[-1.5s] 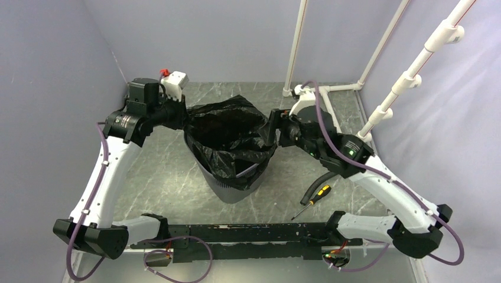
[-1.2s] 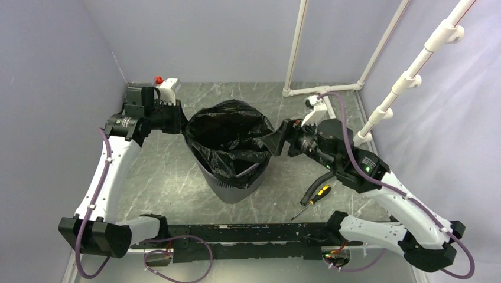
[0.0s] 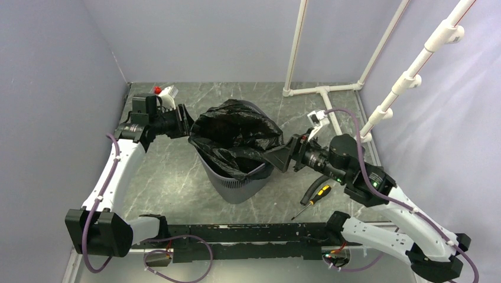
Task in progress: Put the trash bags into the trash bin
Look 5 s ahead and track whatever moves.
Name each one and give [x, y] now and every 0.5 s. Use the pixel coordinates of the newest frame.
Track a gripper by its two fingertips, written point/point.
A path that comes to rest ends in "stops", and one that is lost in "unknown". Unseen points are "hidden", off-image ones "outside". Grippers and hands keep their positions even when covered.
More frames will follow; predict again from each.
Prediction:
black trash bag: [235, 139] [236, 136] [237, 132] stops
gray trash bin: [235, 151] [236, 148] [237, 145] [238, 142] stops
robot's left gripper: [193, 131]/[201, 129] [182, 125]/[197, 125] [181, 133]/[196, 133] [185, 143]/[198, 143] stops
robot's right gripper: [264, 153]/[277, 148] [277, 160]/[289, 157] [263, 148]/[278, 147] [266, 129]/[282, 129] [282, 137]/[298, 138] [270, 148]/[278, 156] [270, 149]/[271, 152] [267, 151]/[270, 156] [267, 153]/[269, 156] [265, 154]/[266, 155] [264, 160]/[265, 161]

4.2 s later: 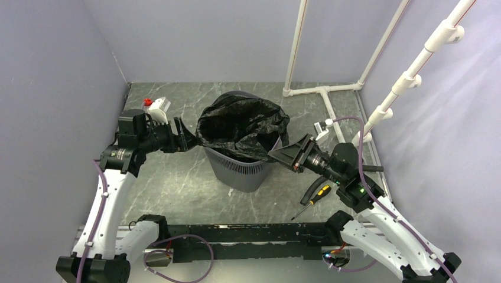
robot's left gripper: [185, 141]/[199, 140] [184, 141]/[199, 140] [184, 141]/[199, 140] [174, 133]/[193, 137] [176, 95]/[194, 104] [204, 93]/[210, 99] [208, 94]/[212, 100] [213, 99]/[216, 103] [215, 101]/[215, 101] stops
robot's right gripper: [269, 152]/[270, 154] [265, 155]/[266, 155] [264, 160]/[268, 161] [276, 156]/[287, 158] [275, 153]/[285, 156] [272, 153]/[281, 158] [271, 154]/[280, 159] [270, 154]/[279, 159] [270, 154]/[279, 159] [272, 158]/[275, 159] [269, 162]/[270, 163]

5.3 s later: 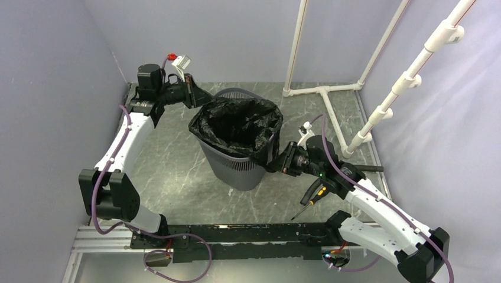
robot's left gripper: [216, 100]/[216, 100] [216, 99]/[216, 99] [214, 99]/[214, 99] [212, 100]/[212, 100] [211, 101]/[211, 101] [206, 104]/[210, 104] [195, 104]/[206, 104] [200, 92]/[210, 96] [222, 94]/[229, 101] [229, 101]/[231, 104] [224, 99]/[224, 99]
robot's right gripper: [269, 165]/[270, 165] [264, 165]/[267, 166] [261, 170]/[266, 171] [259, 172]/[266, 174] [256, 175]/[269, 178] [268, 169]/[283, 173] [273, 166]/[288, 171] [273, 165]/[288, 171] [273, 165]/[287, 172] [273, 164]/[287, 171] [272, 156]/[284, 164]

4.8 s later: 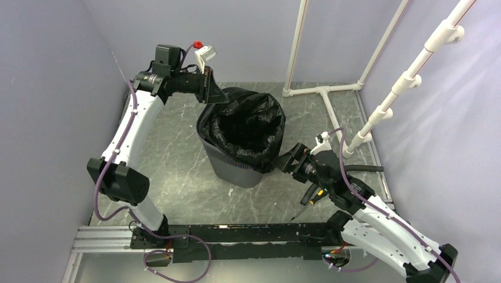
black trash bag: [246, 130] [239, 128] [239, 129] [238, 128] [239, 127] [238, 128] [235, 129] [236, 133] [236, 141] [236, 137] [238, 137]
gray trash bin: [239, 137] [239, 137] [239, 137] [239, 137] [239, 137] [237, 137] [234, 137] [235, 143] stops
robot's left gripper: [229, 100]/[230, 100] [205, 95]/[205, 95] [200, 104]/[200, 104] [197, 93]/[198, 93] [200, 98]/[200, 98] [202, 116]/[203, 116] [201, 122]/[201, 122] [198, 137]/[199, 138] [199, 146]/[199, 146] stops
robot's right gripper: [273, 159]/[285, 167] [268, 157]/[280, 165] [269, 152]/[281, 160] [267, 154]/[279, 161] [268, 153]/[279, 159] [267, 147]/[276, 153] [264, 148]/[273, 155] [271, 144]/[283, 150] [270, 152]/[282, 159] [266, 149]/[279, 156] [287, 133]/[302, 138]

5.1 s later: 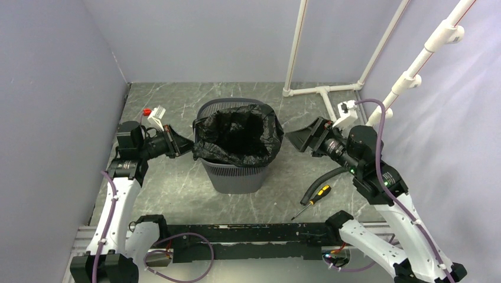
robot's left gripper: [198, 144]/[198, 144] [198, 143]/[198, 143] [198, 143]/[198, 143] [198, 143]/[198, 143] [199, 141]/[199, 141] [199, 143]/[199, 143] [198, 139]/[198, 139] [192, 131]/[199, 132] [184, 130]/[193, 131] [185, 114]/[192, 119] [189, 111]/[193, 115]
robot's right gripper: [286, 133]/[299, 136] [214, 155]/[223, 148] [208, 158]/[216, 150] [205, 160]/[209, 156] [199, 162]/[199, 162] [197, 178]/[206, 168] [247, 133]/[264, 123] [277, 122]/[292, 123] [276, 119]/[290, 119] [274, 118]/[286, 116] [273, 117]/[280, 115]

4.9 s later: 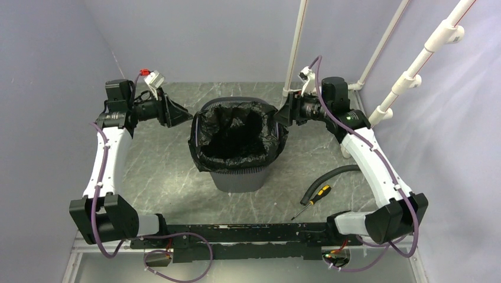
black trash bag: [238, 137] [238, 136] [237, 135] [237, 135] [237, 135] [237, 134] [236, 127] [234, 123] [234, 126] stops
robot's left gripper: [188, 111]/[193, 116] [193, 114]/[193, 114] [190, 111]/[195, 116] [185, 111]/[190, 119] [194, 117]/[197, 125] [195, 115]/[195, 116] [196, 111]/[196, 111] [199, 115]/[199, 115] stops
robot's right gripper: [273, 117]/[281, 115] [270, 116]/[279, 113] [270, 113]/[279, 110] [270, 113]/[279, 110] [270, 114]/[279, 111] [272, 112]/[277, 110] [269, 107]/[272, 106] [264, 102]/[269, 101] [265, 106]/[272, 107] [268, 108]/[275, 109] [272, 108]/[273, 108]

